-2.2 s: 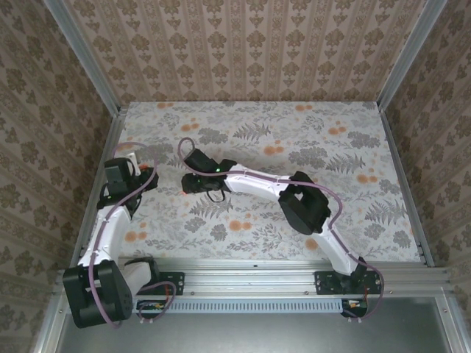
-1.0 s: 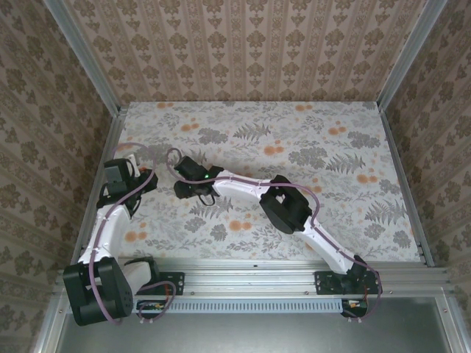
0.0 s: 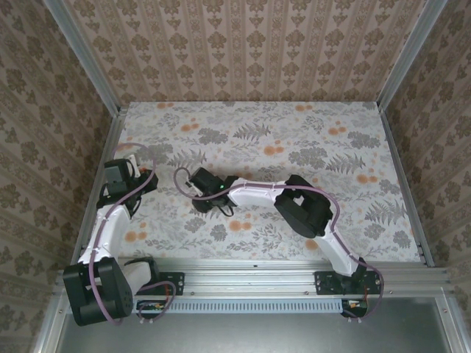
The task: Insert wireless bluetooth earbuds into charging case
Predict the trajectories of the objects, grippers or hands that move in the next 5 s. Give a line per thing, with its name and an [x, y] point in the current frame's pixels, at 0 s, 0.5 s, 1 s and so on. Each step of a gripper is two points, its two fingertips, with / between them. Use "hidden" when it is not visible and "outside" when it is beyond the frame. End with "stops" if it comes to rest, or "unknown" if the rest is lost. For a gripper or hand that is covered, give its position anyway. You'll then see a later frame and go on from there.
orange earbud charging case: [144, 171] [144, 172] [145, 172] [145, 172] [145, 173] [145, 173] hidden hidden hidden [201, 174] [222, 173]
small orange earbud: hidden hidden [199, 196] [199, 196] [199, 196] [199, 196] [199, 196] [199, 196] [206, 194] [223, 187] [239, 175]
robot's left gripper: [149, 177]/[153, 175] [150, 176]/[154, 174] [152, 177]/[156, 175] [153, 177]/[157, 175] [153, 177]/[157, 175] [153, 178]/[157, 176] [154, 179]/[158, 177] [154, 179]/[158, 177] [165, 178]/[169, 176] [198, 180]/[202, 181] [224, 177]/[227, 180]
robot's right gripper: [198, 203]/[203, 199] [207, 203]/[213, 198] [206, 198]/[207, 188] [205, 197]/[199, 188] [200, 200]/[192, 191] [201, 202]/[194, 194] [201, 201]/[195, 195] [200, 199]/[197, 195] [205, 201]/[203, 197] [222, 187]/[223, 183] [239, 168]/[242, 165]

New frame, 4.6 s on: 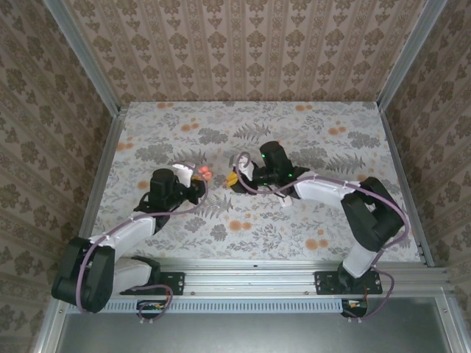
orange earbud charging case: [205, 174] [227, 173] [233, 163] [235, 163] [236, 163] [236, 162] [235, 161] [235, 161] [235, 160] [229, 163] [223, 166]
small orange earbud: [227, 186] [242, 172] [243, 165] hidden hidden hidden hidden [233, 166] [233, 165] [227, 168] [223, 169]
robot's left gripper: [204, 178]/[208, 180] [226, 176]/[230, 179] [233, 168]/[237, 171] [238, 167]/[241, 171] [239, 168]/[243, 172] [237, 166]/[241, 169] [237, 166]/[240, 169] [236, 165]/[239, 169] [236, 164]/[239, 168] [229, 167]/[233, 170] [220, 172]/[224, 175]
robot's right gripper: [226, 184]/[227, 180] [241, 165]/[244, 162] [244, 158]/[247, 156] [239, 161]/[242, 158] [234, 159]/[237, 156] [234, 160]/[237, 158] [234, 160]/[237, 158] [237, 162]/[240, 160] [239, 161]/[241, 159] [249, 162]/[252, 161] [261, 193]/[265, 192]

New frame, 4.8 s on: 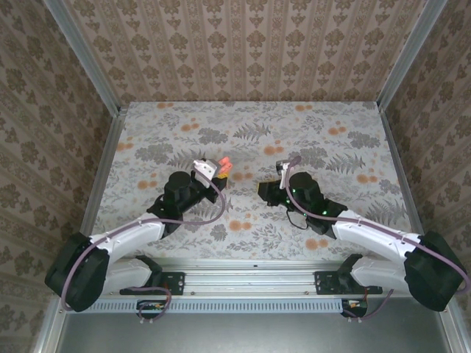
orange earbud charging case: [224, 165] [221, 167] [218, 170] [217, 172] [217, 175] [216, 177] [215, 177] [218, 180] [222, 182] [229, 181] [239, 178]
small orange earbud: [223, 169] hidden hidden hidden hidden hidden hidden hidden hidden [227, 185] [237, 182]
robot's left gripper: [223, 170]/[227, 173] [217, 173]/[221, 175] [215, 174]/[220, 177] [214, 178]/[218, 180] [213, 179]/[218, 181] [212, 179]/[216, 181] [211, 180]/[215, 182] [211, 180]/[215, 183] [215, 184]/[219, 187] [228, 187]/[231, 190] [238, 181]/[241, 185]
robot's right gripper: [258, 184]/[262, 183] [263, 204]/[267, 204] [266, 214]/[273, 214] [267, 204]/[278, 204] [267, 208]/[279, 208] [263, 212]/[274, 212] [263, 215]/[273, 215] [267, 218]/[274, 218] [268, 215]/[274, 216] [263, 191]/[269, 193] [258, 172]/[263, 173]

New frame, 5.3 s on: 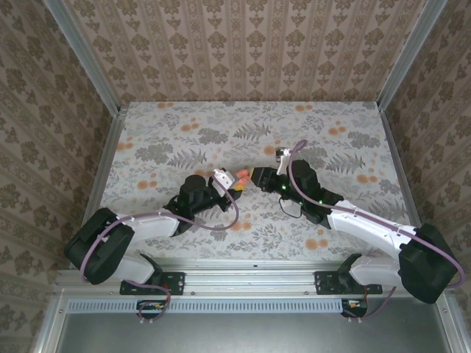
robot's right gripper: [251, 170]/[255, 171] [243, 174]/[247, 174] [240, 172]/[244, 172] [238, 171]/[242, 170] [238, 172]/[242, 172] [239, 174]/[244, 173] [240, 174]/[245, 173] stops

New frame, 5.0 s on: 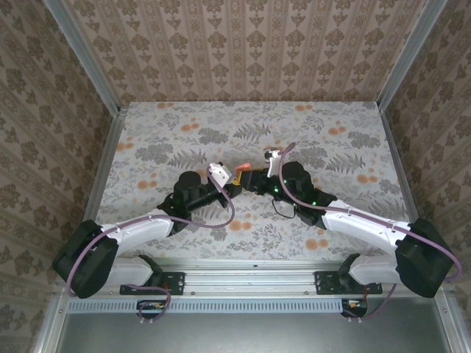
robot's right gripper: [239, 172]/[247, 171] [240, 173]/[248, 171] [246, 170]/[253, 169] [248, 177]/[254, 178] [243, 178]/[248, 180] [243, 176]/[247, 177] stops

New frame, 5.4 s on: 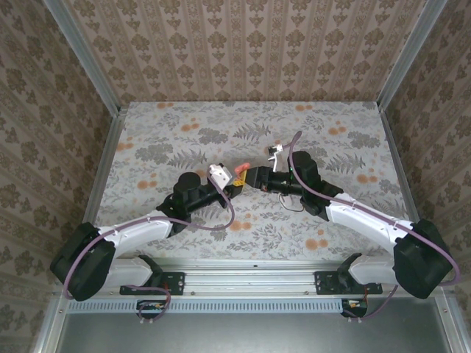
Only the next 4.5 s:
orange earbud charging case: [242, 171] [242, 171] [242, 174] [242, 179] [243, 181] stops
robot's left gripper: [242, 176]/[246, 180] [242, 175]/[245, 180] [241, 178]/[244, 182] [241, 183]/[243, 187] stops
robot's right gripper: [241, 176]/[245, 177] [242, 178]/[244, 178] [246, 178]/[248, 179] [249, 184]/[251, 186] [245, 188]/[247, 191] [244, 186]/[246, 189] [245, 186]/[247, 189] [246, 186]/[247, 189] [245, 186]/[247, 191] [250, 181]/[253, 187]

